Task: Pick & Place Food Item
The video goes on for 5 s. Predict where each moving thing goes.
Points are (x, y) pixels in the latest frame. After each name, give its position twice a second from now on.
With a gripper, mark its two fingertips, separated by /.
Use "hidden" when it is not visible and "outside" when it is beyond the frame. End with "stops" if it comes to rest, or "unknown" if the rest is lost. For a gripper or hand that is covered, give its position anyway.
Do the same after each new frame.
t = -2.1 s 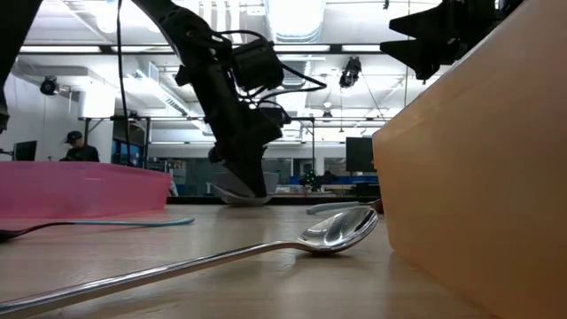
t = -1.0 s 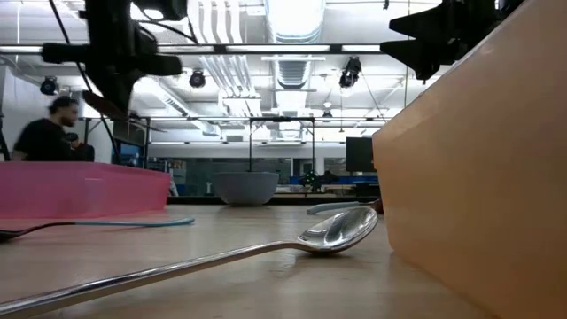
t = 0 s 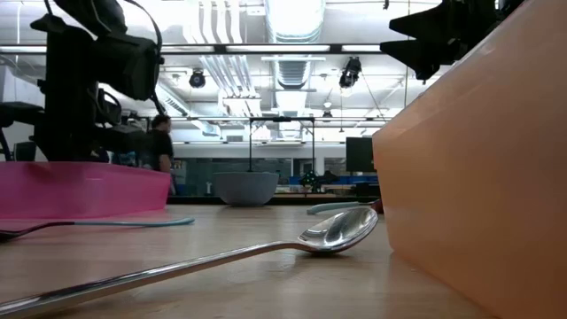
robot's left gripper: (69, 182)/(69, 182) (65, 190)/(69, 191) (60, 182)/(90, 187) (126, 136)/(149, 128) (85, 112)/(104, 81) (37, 176)/(52, 138) (26, 215)/(41, 180) (51, 216)/(62, 184) (45, 236)/(57, 208) (40, 248)/(49, 228) (33, 251)/(37, 243)

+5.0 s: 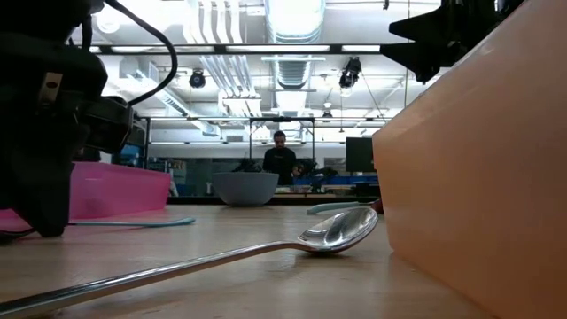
teal-handled spoon: (81, 226) (80, 222) (79, 217) (80, 186) (85, 146) (94, 125) (100, 125) (101, 131) hidden hidden hidden
robot's left gripper: (33, 251)/(37, 243) (34, 249)/(34, 249) (42, 237)/(42, 237) (68, 194)/(68, 194) (109, 138)/(109, 138) (100, 133)/(100, 133) (96, 122)/(96, 122) (102, 149)/(102, 149) (93, 193)/(93, 193) (92, 196)/(103, 197) (94, 190)/(111, 192)

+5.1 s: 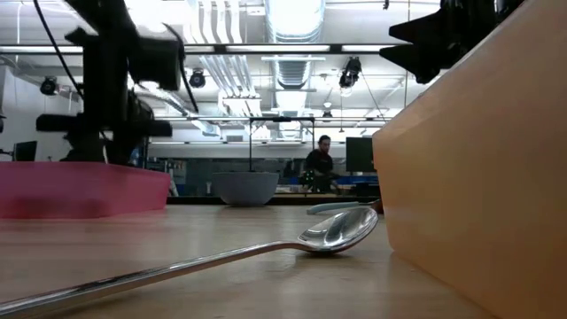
long silver spoon: (202, 263) (202, 263) (202, 263) (202, 263) (202, 263) (202, 263) (202, 263) (202, 263) (210, 265) (254, 270) (271, 271)
robot's left gripper: (98, 181)/(114, 183) (159, 122)/(172, 116) (202, 117)/(210, 101) (220, 158)/(224, 137) (226, 190)/(229, 162) (229, 226)/(232, 197) (258, 242)/(265, 198) (271, 260)/(279, 213) (244, 268)/(238, 206) (277, 279)/(282, 219) (275, 278)/(282, 255)

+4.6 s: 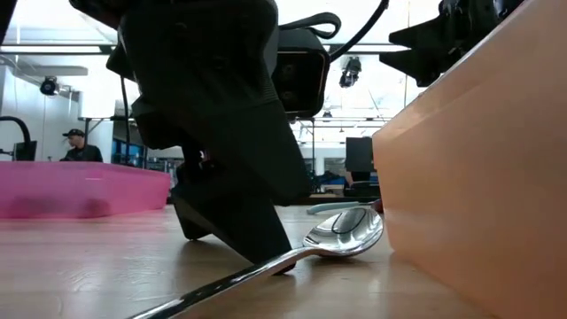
long silver spoon: (264, 271) (272, 271) (281, 271) (280, 271) (280, 271) (264, 272) (176, 253) (136, 240) (114, 230) (96, 222) (96, 222)
robot's left gripper: (276, 281)/(283, 222) (275, 276)/(278, 262) (271, 274)/(271, 273) (289, 203)/(289, 203) (329, 166)/(329, 165) (323, 263)/(323, 263) (248, 248)/(248, 248) (171, 230)/(171, 230) (142, 203)/(142, 204) (132, 181)/(141, 177) (128, 199)/(145, 195)

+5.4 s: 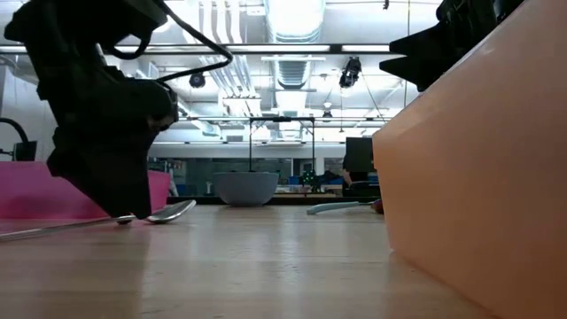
long silver spoon: (96, 222) (96, 222) (99, 216) (103, 209) (103, 182) (99, 138) (94, 121) (103, 141) hidden hidden hidden
robot's left gripper: (127, 222)/(144, 218) (131, 225)/(141, 222) (132, 225)/(133, 225) (132, 224)/(133, 224) (149, 185)/(149, 185) (138, 129)/(139, 129) (119, 118)/(120, 118) (119, 150)/(119, 150) (108, 188)/(109, 188) (96, 201)/(105, 200) (97, 197)/(116, 195)

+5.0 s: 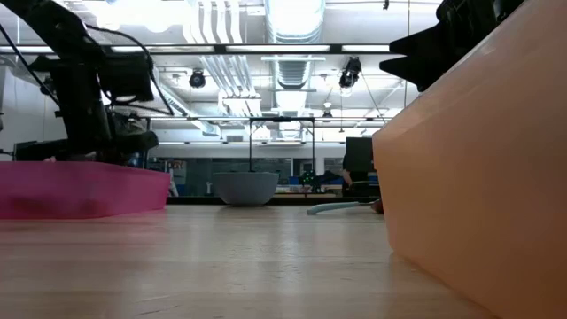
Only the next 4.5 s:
robot's left gripper: (97, 197)/(116, 195) (133, 158)/(149, 154) (177, 109)/(192, 100) (210, 106)/(232, 95) (230, 116)/(251, 107) (286, 135)/(309, 131) (333, 171)/(352, 176) (330, 187)/(349, 192) (335, 204)/(352, 208) (341, 214)/(357, 219)

